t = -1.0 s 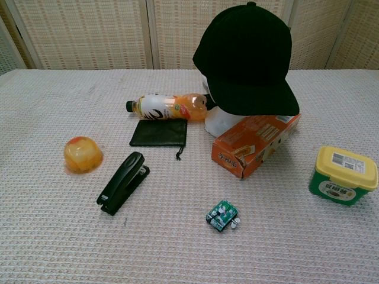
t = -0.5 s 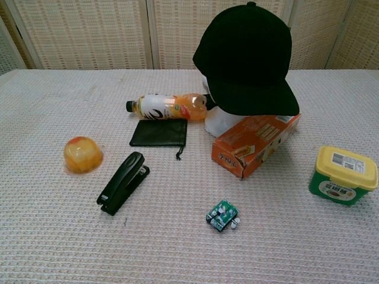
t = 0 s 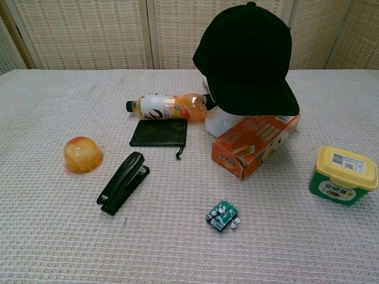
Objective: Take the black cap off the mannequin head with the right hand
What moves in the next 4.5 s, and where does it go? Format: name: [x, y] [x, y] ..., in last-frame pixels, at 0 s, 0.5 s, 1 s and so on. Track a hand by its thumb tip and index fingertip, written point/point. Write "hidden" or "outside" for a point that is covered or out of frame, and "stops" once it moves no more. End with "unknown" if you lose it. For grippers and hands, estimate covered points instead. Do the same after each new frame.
black baseball cap: [247, 60] [247, 60] [245, 59] [245, 52] [253, 37] [265, 25] [285, 30] [326, 39] [333, 82] [324, 101]
right robot hand: outside [306, 130]/[303, 98] [278, 122]/[278, 96] [278, 104]/[277, 83] [304, 79]/[298, 61] [304, 34]/[300, 16] [317, 9]/[314, 0] outside outside [354, 124]/[338, 83]

